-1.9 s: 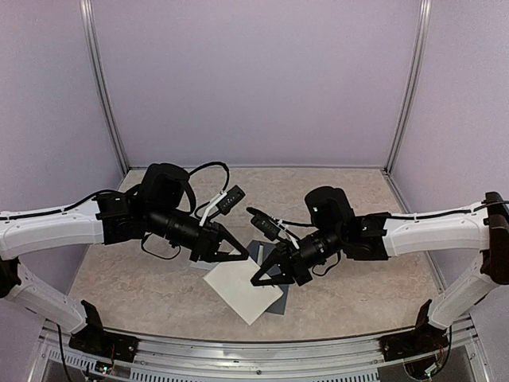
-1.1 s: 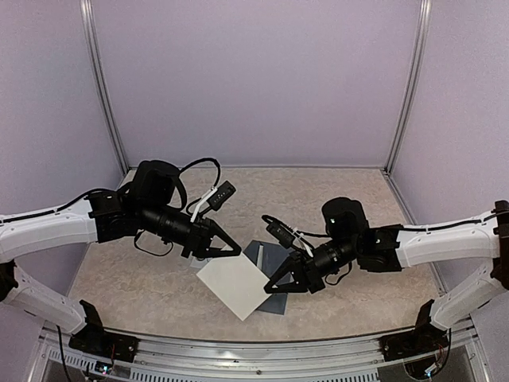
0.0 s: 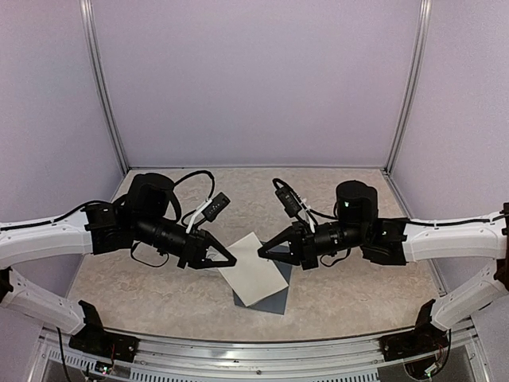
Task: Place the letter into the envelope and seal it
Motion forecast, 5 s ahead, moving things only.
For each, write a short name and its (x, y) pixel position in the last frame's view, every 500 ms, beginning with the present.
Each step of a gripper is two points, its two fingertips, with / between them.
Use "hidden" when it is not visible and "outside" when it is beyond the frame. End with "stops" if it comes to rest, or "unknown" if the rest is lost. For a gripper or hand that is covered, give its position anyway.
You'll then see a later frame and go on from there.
cream folded letter: (251, 269) (258, 249) (254, 234) (241, 241) (232, 262) (232, 272) (234, 278) (243, 277) (252, 276) (256, 276) (257, 275)
robot's left gripper: (234, 261)/(234, 261) (230, 242)/(235, 252) (240, 234)/(241, 236) (233, 240)/(233, 240) (224, 269)/(224, 269) (226, 270)/(226, 270) (226, 277)/(226, 277) (237, 276)/(237, 276) (248, 278)/(250, 277) (235, 273)/(248, 270) (244, 272)/(251, 271)
robot's right gripper: (260, 252)/(260, 252) (272, 234)/(272, 234) (272, 217)/(272, 217) (271, 230)/(281, 226) (273, 263)/(288, 262) (269, 266)/(284, 265) (268, 265)/(282, 265) (265, 266)/(279, 266) (265, 265)/(279, 266) (278, 260)/(294, 261) (282, 274)/(297, 278)

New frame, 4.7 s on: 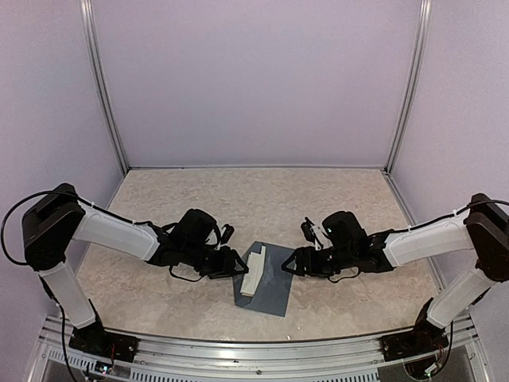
cream folded letter: (257, 275) (258, 275) (261, 275) (266, 276) (268, 276) (267, 277) (267, 277) (267, 278) (267, 278) hidden hidden
robot's left gripper: (237, 273)/(248, 270) (244, 274)/(249, 274) (252, 277)/(252, 276) (256, 277)/(258, 276) (225, 257)/(239, 254) (225, 275)/(242, 268) (235, 271)/(251, 263) (241, 276)/(257, 269) (255, 274)/(270, 267) (264, 278)/(279, 272) (232, 232)/(250, 226)
robot's right gripper: (282, 267)/(297, 270) (281, 276)/(295, 280) (277, 275)/(290, 279) (276, 274)/(289, 279) (275, 267)/(285, 268) (270, 277)/(280, 279) (270, 277)/(280, 278) (270, 277)/(280, 278) (270, 277)/(279, 278) (271, 276)/(280, 277) (262, 255)/(274, 255)

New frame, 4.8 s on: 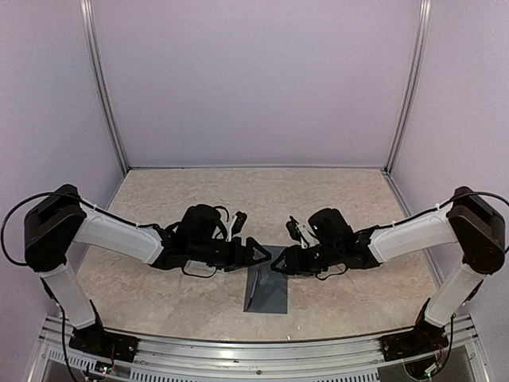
round gold seal sticker: hidden (200, 256) (200, 256) (201, 256) (203, 255) (204, 254) (206, 251) stops
robot's left gripper: (252, 261)/(270, 256) (193, 245)/(208, 238) (192, 250)/(203, 245) (194, 255)/(204, 251) (199, 253)/(204, 251) (200, 252)/(201, 252) (207, 240)/(207, 240) (193, 225)/(198, 222) (198, 245)/(206, 242) (202, 249)/(207, 247) (206, 248)/(209, 247)
robot's right gripper: (271, 267)/(282, 269) (235, 243)/(247, 241) (212, 258)/(217, 256) (213, 264)/(218, 263) (213, 264)/(218, 262) (213, 264)/(218, 262) (214, 263)/(219, 262) (220, 262)/(226, 261) stops

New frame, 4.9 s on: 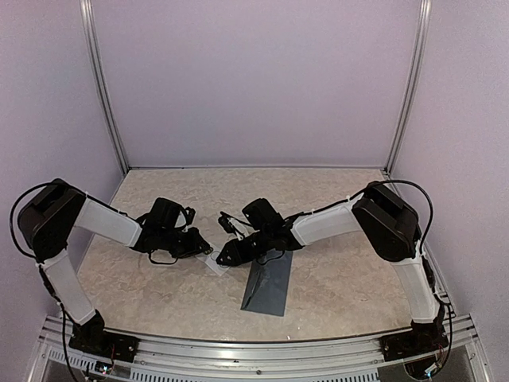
round gold seal sticker: (208, 250) (211, 248) (215, 246) (216, 246) (217, 246) (209, 228) (224, 242) (242, 256) (258, 271) (262, 283) (262, 285)
robot's left gripper: (206, 248)/(209, 247) (209, 249)/(209, 249) (211, 244)/(211, 244) (218, 244)/(218, 244) (216, 241)/(216, 241) (205, 223)/(206, 223) (217, 233)/(218, 233) (235, 252)/(235, 252) (257, 267)/(257, 267) (262, 279)/(262, 279) (259, 280)/(259, 280)
robot's right gripper: (219, 261)/(224, 260) (219, 261)/(225, 260) (220, 260)/(225, 259) (219, 259)/(225, 258) (220, 259)/(225, 258) (220, 260)/(229, 257) (247, 252)/(257, 248) (262, 265)/(269, 263) (270, 269)/(273, 269) (269, 269)/(271, 269) (269, 259)/(272, 259)

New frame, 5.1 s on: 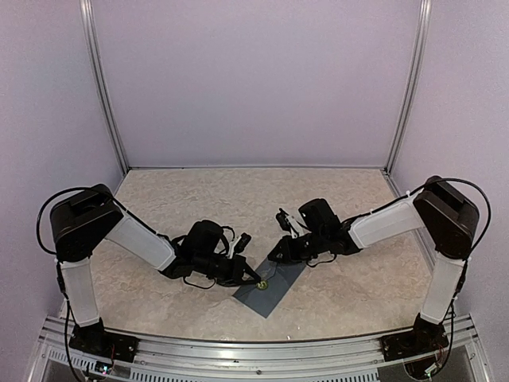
round gold seal sticker: (262, 285) (266, 279) (272, 274) (272, 276) (271, 277) (271, 278) (270, 277) (270, 277) (268, 276) stops
robot's left gripper: (259, 280)/(259, 280) (264, 274)/(264, 274) (272, 267)/(272, 266) (269, 274)/(269, 274) (268, 274)/(269, 274) (268, 274)/(269, 274) (269, 274)/(269, 274) (262, 269)/(266, 269) (262, 278)/(263, 278) stops
robot's right gripper: (269, 257)/(272, 257) (268, 258)/(270, 259) (267, 259)/(269, 259) (267, 259)/(269, 259) (270, 257)/(274, 257) (276, 273)/(277, 273) (271, 278)/(271, 278) (272, 278)/(272, 278) (270, 277)/(270, 277) (265, 273)/(265, 273) (272, 276)/(272, 276)

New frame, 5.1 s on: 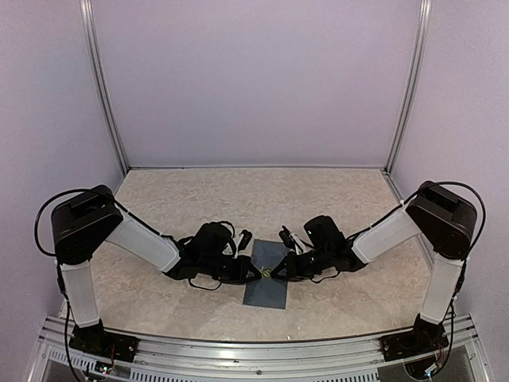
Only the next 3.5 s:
robot's left gripper: (259, 276)/(259, 276) (256, 276)/(256, 276) (256, 276)/(256, 276) (256, 276)/(256, 276) (256, 276)/(256, 276) (243, 249)/(259, 249) (143, 192)/(164, 183) (93, 219)/(118, 208)
robot's right gripper: (273, 276)/(273, 276) (273, 276)/(274, 276) (267, 269)/(267, 269) (262, 271)/(262, 271) (263, 277)/(263, 277) (266, 257)/(281, 255) (332, 213)/(354, 215) (387, 211)/(412, 215)

